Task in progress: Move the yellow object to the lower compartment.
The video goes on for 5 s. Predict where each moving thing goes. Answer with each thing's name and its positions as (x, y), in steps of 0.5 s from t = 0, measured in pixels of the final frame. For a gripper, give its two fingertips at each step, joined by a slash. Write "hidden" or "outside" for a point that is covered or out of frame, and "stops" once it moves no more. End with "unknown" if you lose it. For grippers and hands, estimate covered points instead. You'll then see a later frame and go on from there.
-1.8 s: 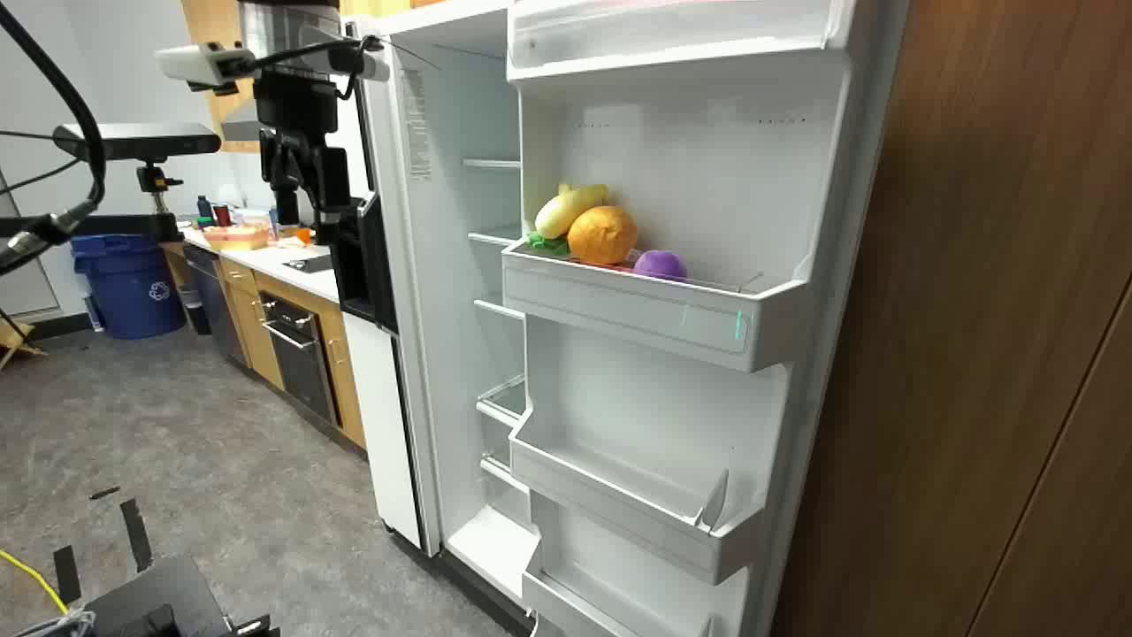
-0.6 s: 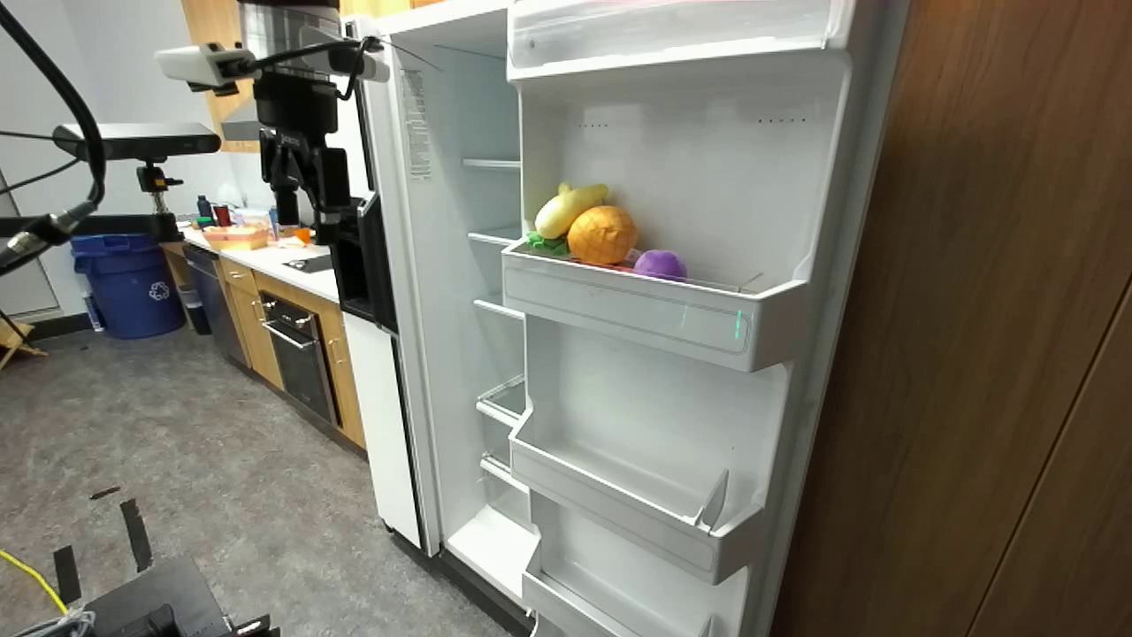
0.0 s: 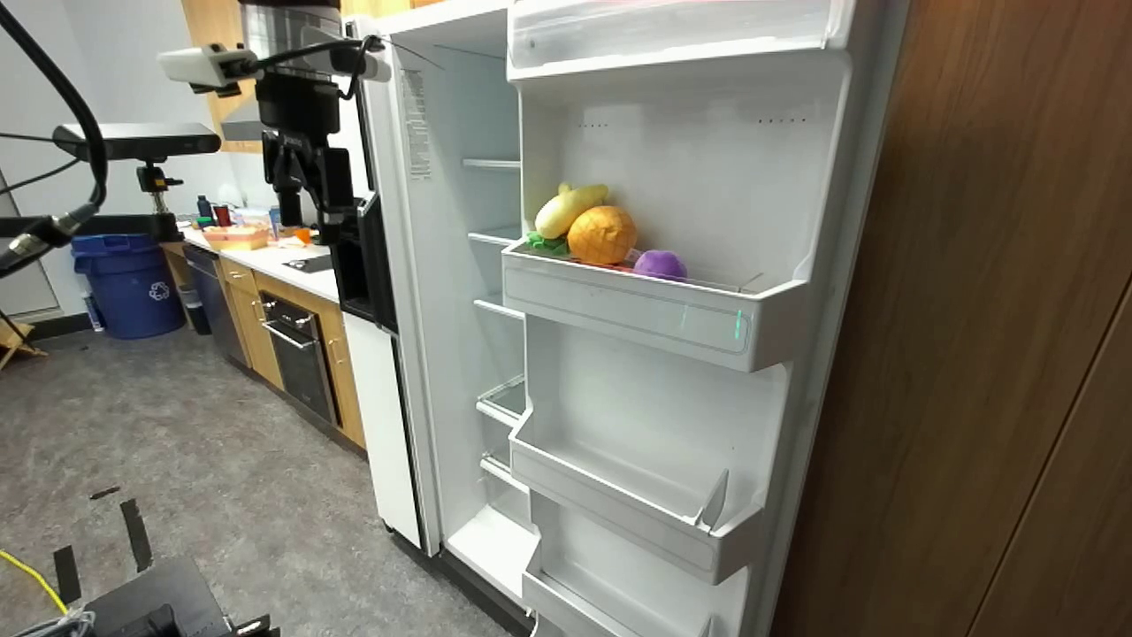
yellow plush banana: (570, 211) (570, 211) (570, 211) (570, 211) (570, 211) (570, 211) (570, 211) (571, 210) (569, 207) (552, 202) (507, 202)
gripper: (332, 243)/(297, 227) (409, 228)/(373, 219) (486, 211)/(450, 211) (488, 211)/(452, 210) (520, 211)/(485, 213) (557, 207)/(525, 209) (566, 201)/(535, 203) (569, 211)/(543, 212) (561, 216)/(553, 217) (548, 207)/(546, 207) (490, 200)/(488, 200)

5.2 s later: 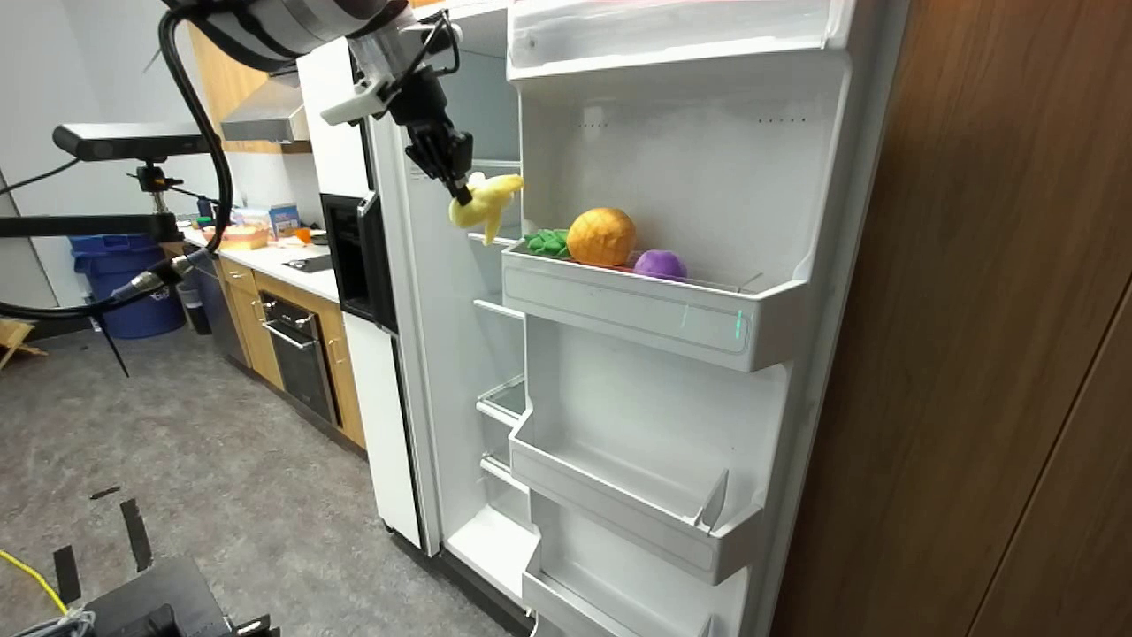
yellow plush banana: (483, 203) (453, 233) (449, 241) (447, 247) (446, 253) (444, 281) (441, 331) (449, 373) (467, 397) (478, 406) (488, 410)
gripper: (467, 201)/(465, 201) (435, 228)/(433, 228) (429, 247)/(427, 247) (429, 247)/(427, 247) (429, 247)/(427, 247) (427, 276)/(425, 276) (422, 329)/(419, 329) (429, 372)/(427, 373) (450, 398)/(448, 398) (462, 407)/(460, 407) (462, 406)/(460, 407)

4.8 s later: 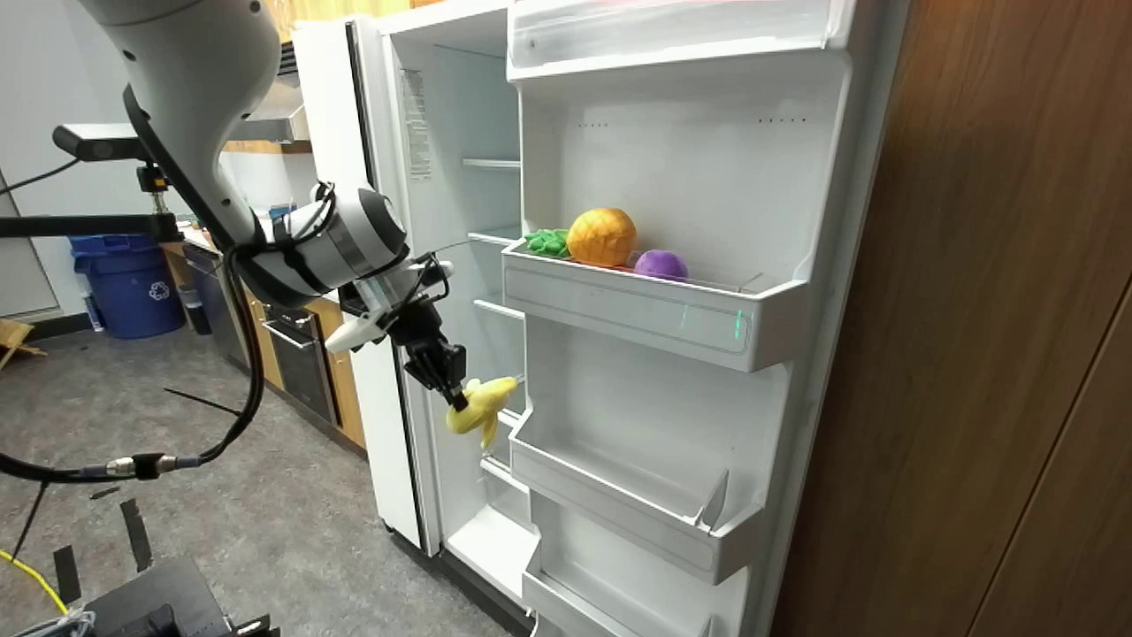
yellow plush banana: (479, 407) (500, 415) (521, 423) (523, 424) (515, 398) (524, 393) (551, 413) (584, 439) (608, 457) (619, 464) (621, 465)
gripper: (462, 406)/(460, 407) (463, 407)/(461, 407) (508, 421)/(507, 422) (507, 426)/(505, 427) (497, 402)/(495, 403) (508, 393)/(507, 395) (524, 404)/(522, 406) (539, 411)/(536, 414) (554, 403)/(532, 422) (518, 389)/(484, 406) (491, 368)/(455, 376)

